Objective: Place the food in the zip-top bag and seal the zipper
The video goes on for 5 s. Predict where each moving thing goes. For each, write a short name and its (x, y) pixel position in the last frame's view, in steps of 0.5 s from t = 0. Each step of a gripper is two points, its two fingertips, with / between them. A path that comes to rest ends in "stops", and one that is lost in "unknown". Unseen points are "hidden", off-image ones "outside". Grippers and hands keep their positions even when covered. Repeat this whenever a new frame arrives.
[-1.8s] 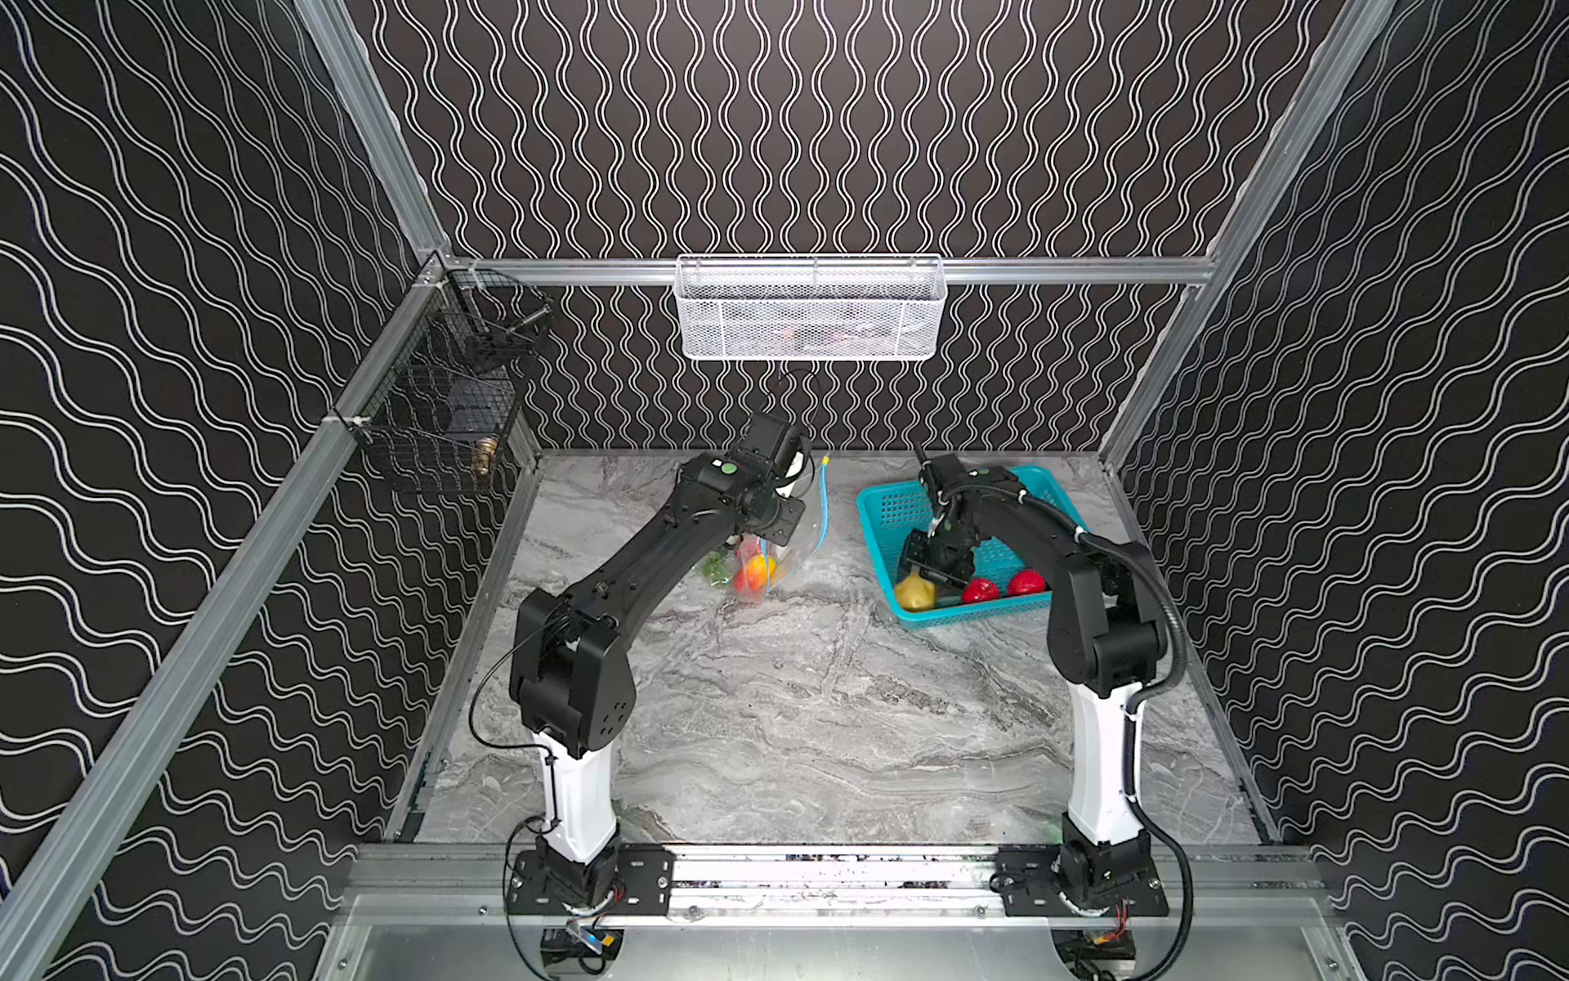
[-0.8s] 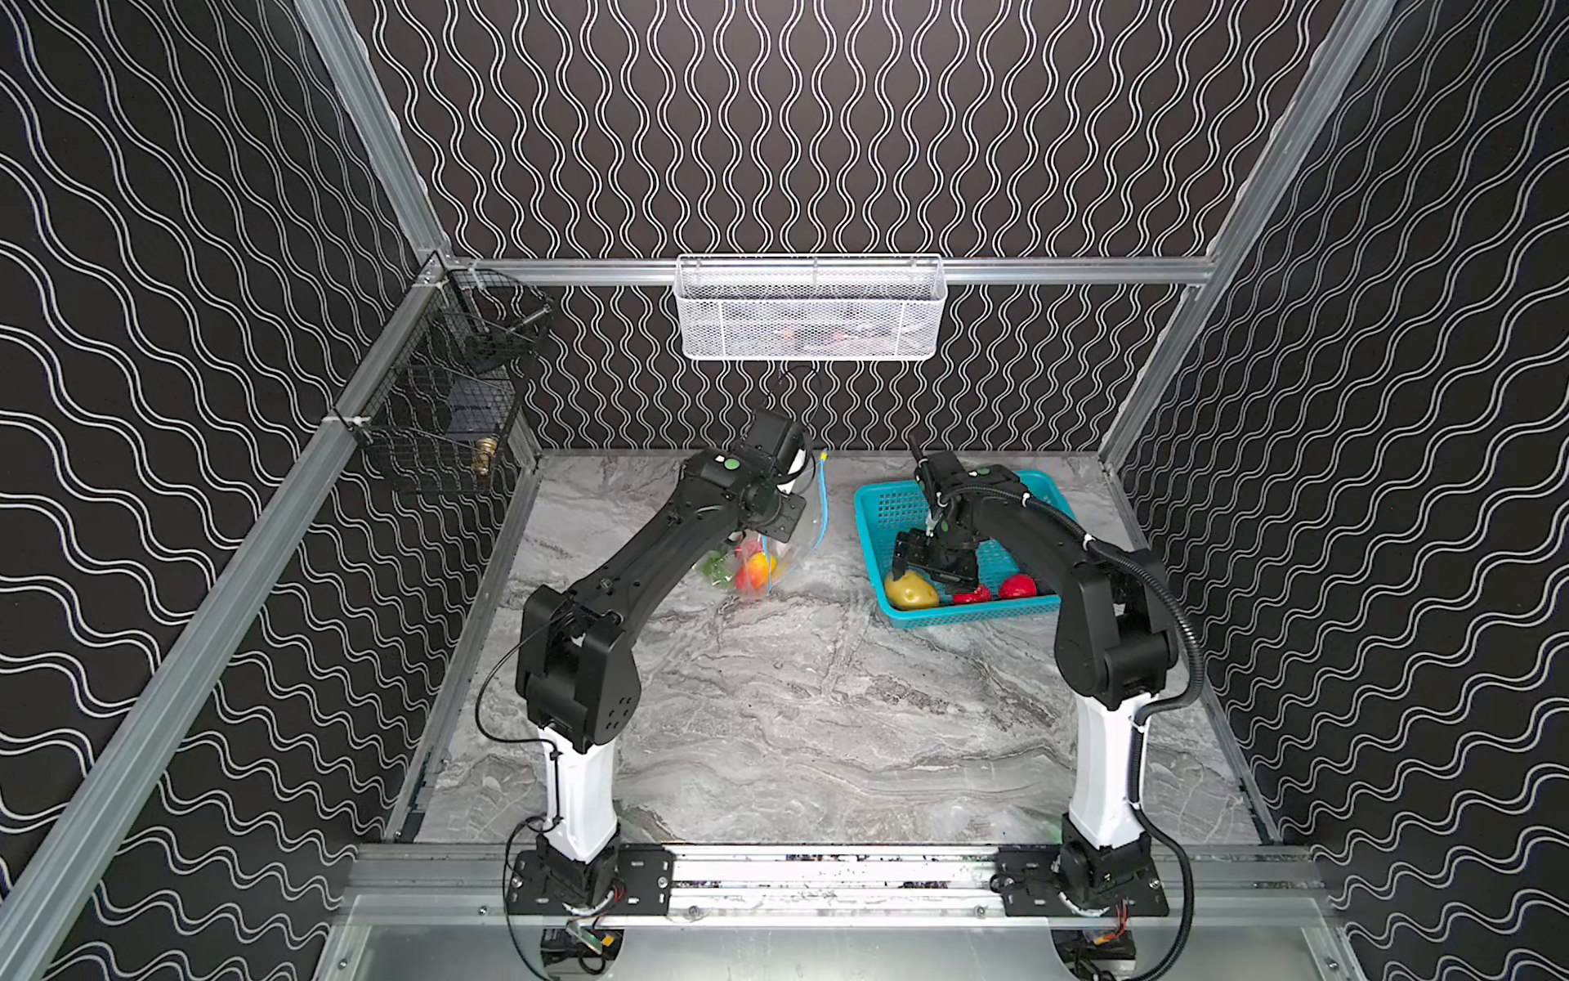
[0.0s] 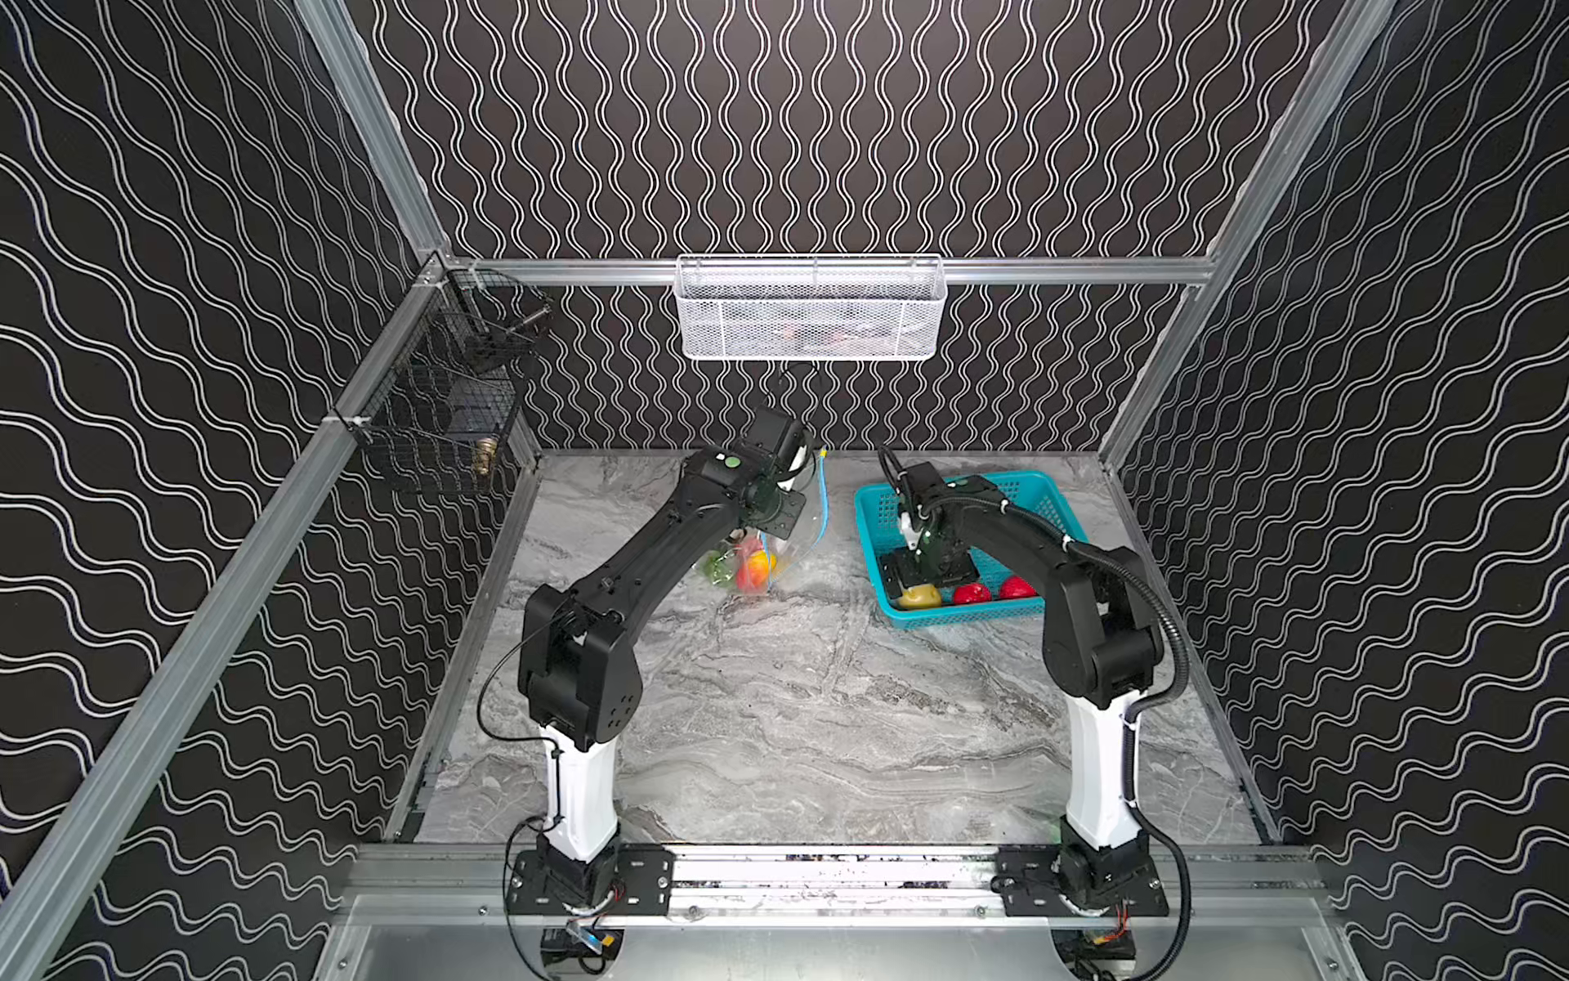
yellow potato: (917, 591) (918, 591) (923, 582) (929, 565) (927, 542) (903, 522) (872, 515) (841, 513) (830, 518) (818, 524) (810, 529)
robot's right gripper: (889, 591)/(942, 581) (896, 595)/(934, 587) (893, 582)/(928, 578) (906, 549)/(940, 560) (907, 517)/(934, 539) (887, 490)/(909, 514) (850, 480)/(872, 502) (824, 479)/(845, 499) (799, 490)/(820, 510) stops

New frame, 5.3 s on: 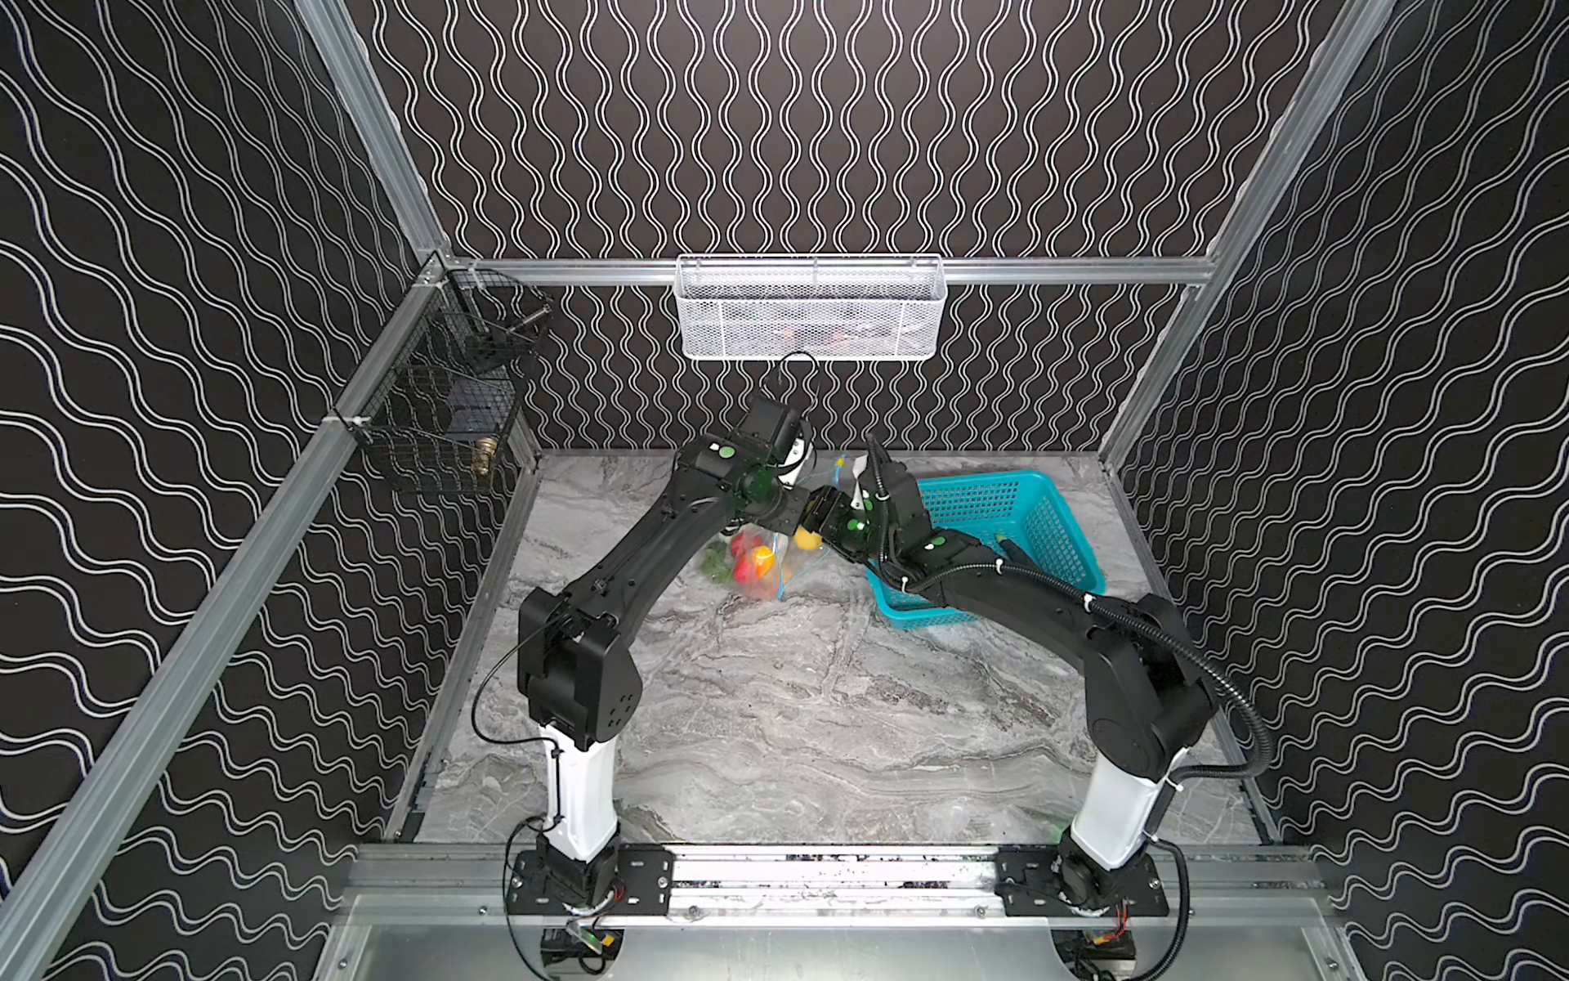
yellow potato: (809, 532) (799, 539) (785, 551) (770, 570) stops
robot's right gripper: (789, 501)/(814, 520) (776, 512)/(804, 528) (768, 513)/(803, 532) (781, 510)/(825, 532) (788, 507)/(823, 524) (799, 496)/(831, 512) (844, 488)/(885, 509) (882, 485)/(932, 516) (922, 494)/(968, 537) (922, 515)/(964, 560) (930, 518)/(965, 562)

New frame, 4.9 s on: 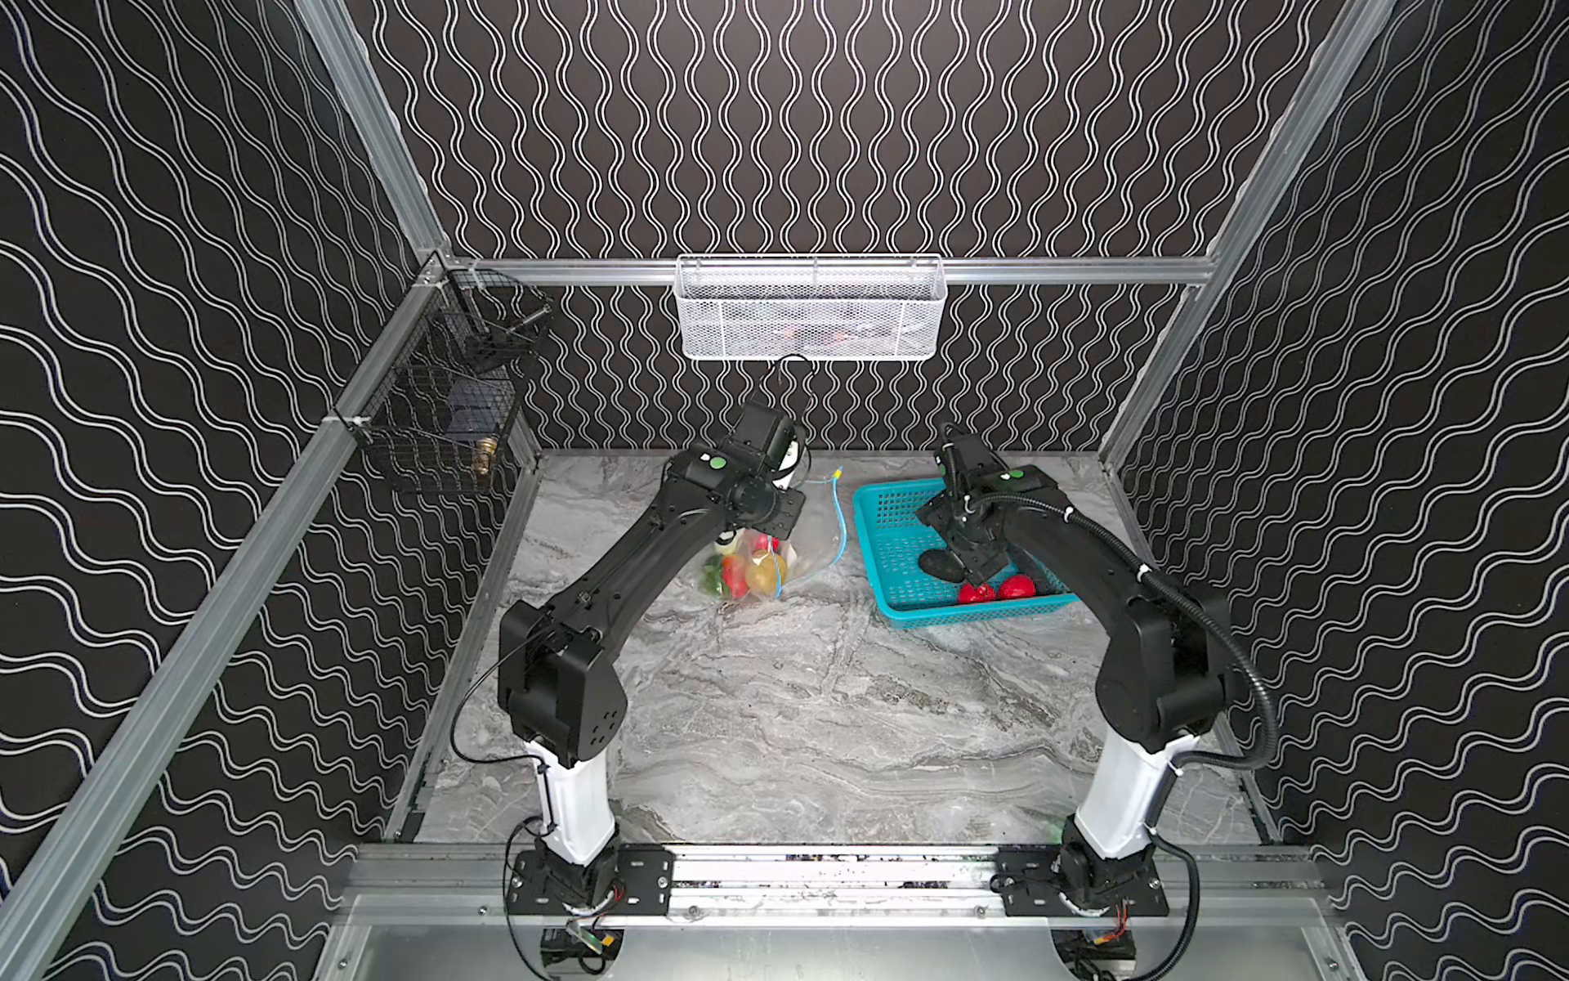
dark avocado: (941, 564) (941, 564) (939, 564) (937, 562) (934, 559) (941, 550) (942, 542) (938, 529) (929, 515) (900, 508) (851, 515)
robot's right gripper: (929, 521)/(966, 565) (928, 524)/(960, 568) (926, 536)/(954, 573) (929, 548)/(948, 573) (930, 545)/(944, 565) (939, 529)/(950, 551) (945, 524)/(955, 546) (942, 511)/(954, 533) (930, 491)/(945, 511) (895, 482)/(910, 500) (849, 487)/(865, 504)

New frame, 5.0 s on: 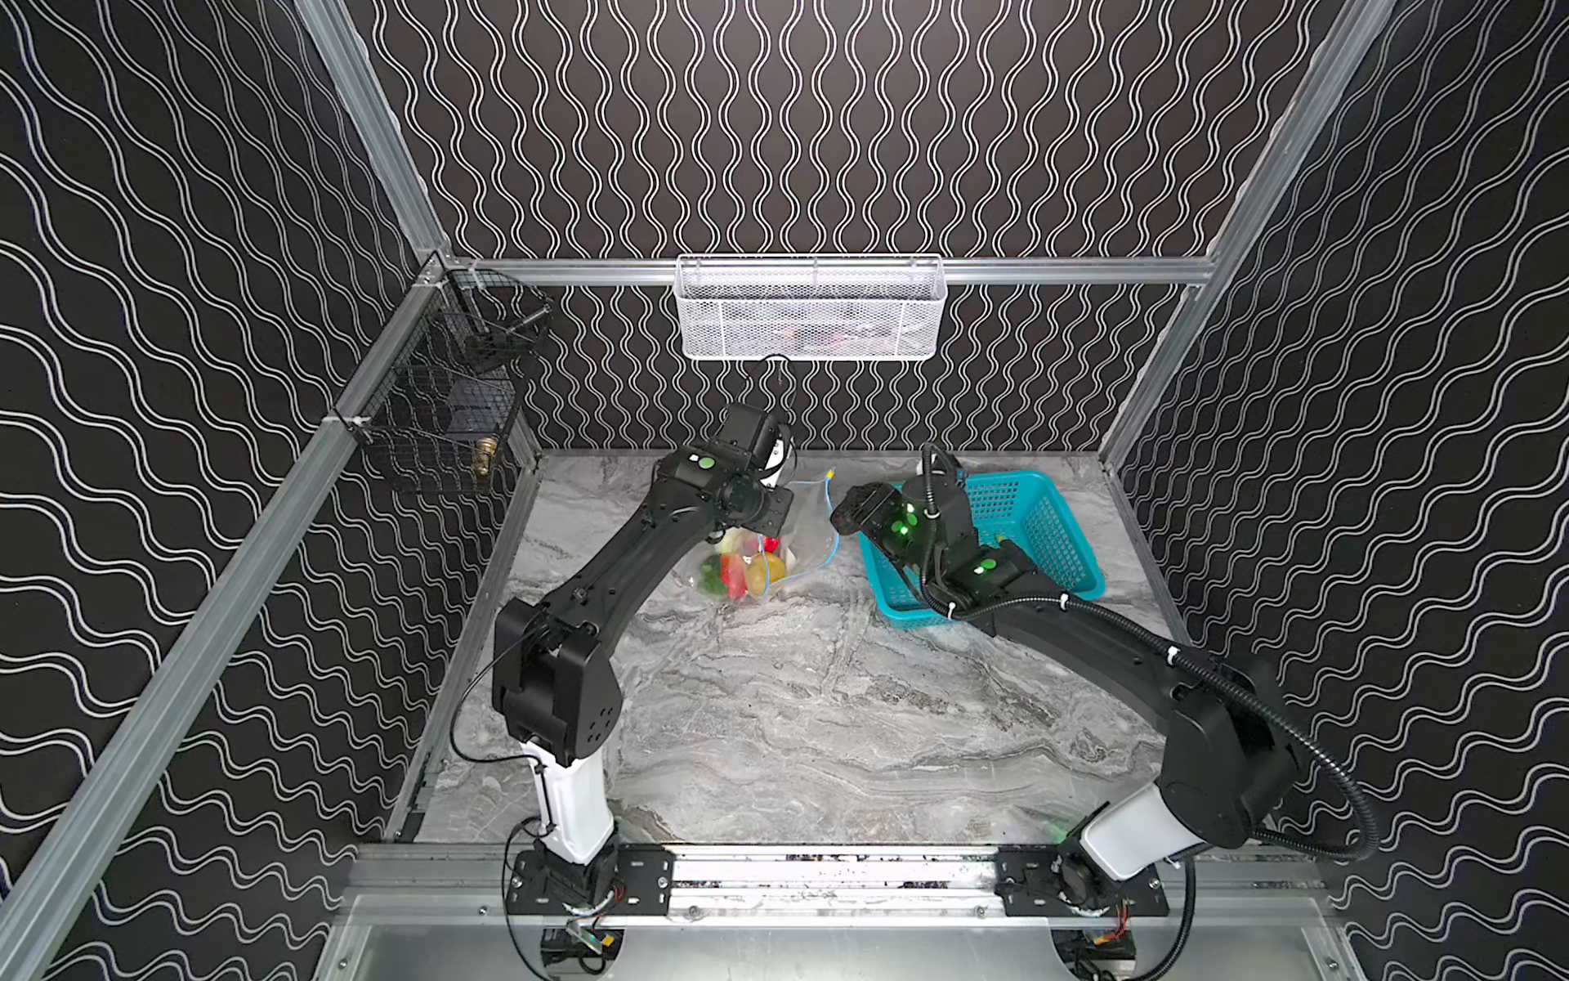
dark avocado: (851, 515) (820, 523) (803, 529) (785, 549) (764, 572) stops
robot's right gripper: (849, 487)/(865, 504) (812, 494)/(829, 509) (787, 503)/(805, 518) (774, 517)/(795, 532) (764, 517)/(795, 538) (775, 508)/(803, 528) (797, 495)/(831, 520) (835, 475)/(881, 507) (882, 478)/(932, 509) (903, 507)/(960, 533) (910, 528)/(967, 553)

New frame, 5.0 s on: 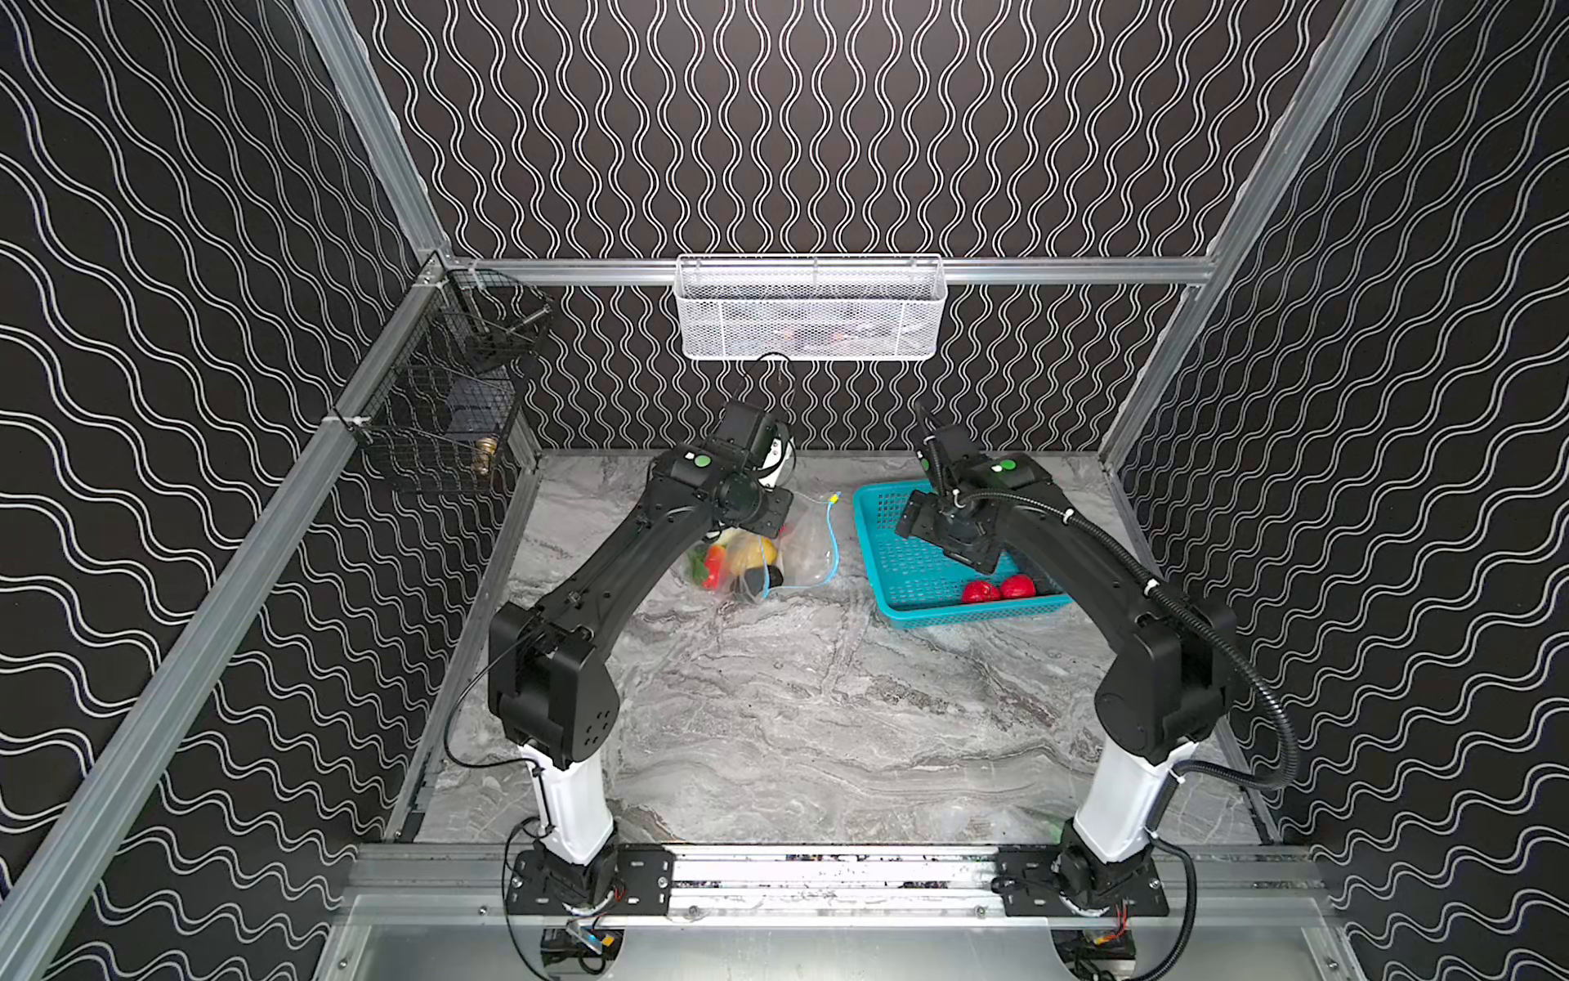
red tomato: (981, 594) (981, 594) (981, 594) (981, 594) (979, 596) (971, 594) (968, 592) (966, 583) (958, 567) (944, 549) (927, 537)
robot's right gripper: (910, 528)/(967, 553) (935, 537)/(992, 560) (948, 564)/(1007, 582) (950, 574)/(1007, 591) (949, 581)/(999, 597) (949, 591)/(987, 603) (946, 586)/(977, 599) (951, 572)/(980, 588) (938, 550)/(963, 570) (928, 529)/(949, 550) (913, 516)/(932, 536)

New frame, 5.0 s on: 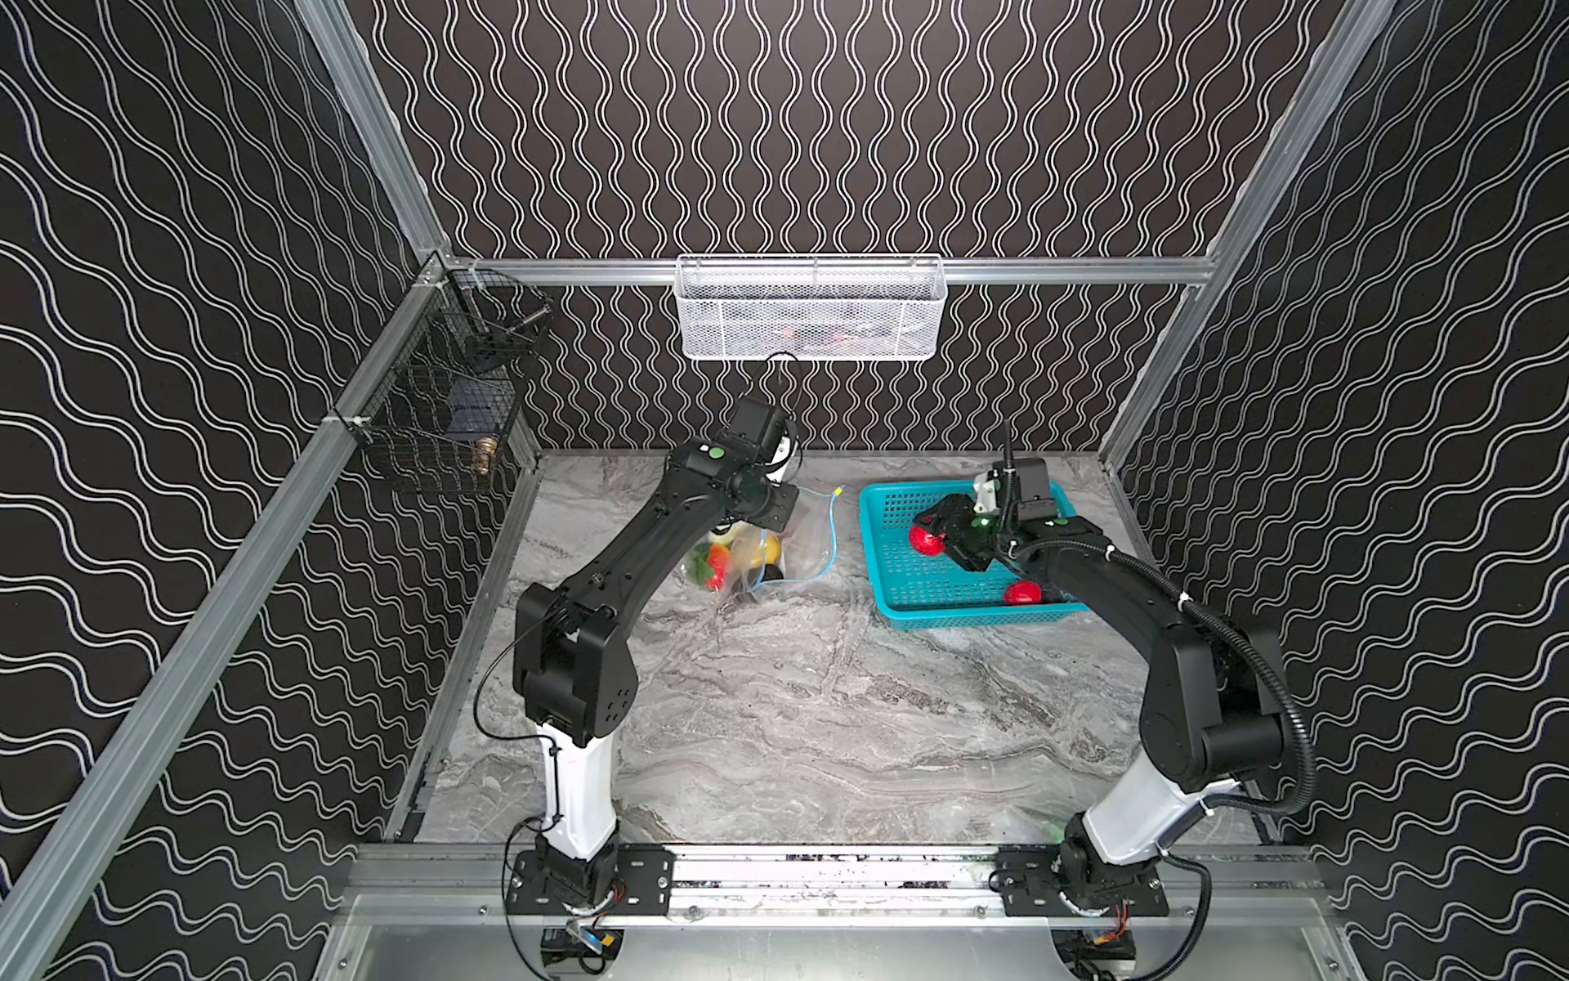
red tomato: (927, 537) (900, 520) (867, 518) (835, 515) (817, 522) (806, 529) (790, 544) (773, 570) stops
robot's right gripper: (913, 516)/(932, 536) (885, 497)/(904, 518) (843, 484)/(862, 505) (817, 489)/(838, 509) (797, 499)/(818, 518) (785, 505)/(808, 523) (776, 513)/(801, 531) (776, 512)/(810, 537) (786, 497)/(828, 525) (801, 487)/(849, 515) (837, 477)/(892, 504)

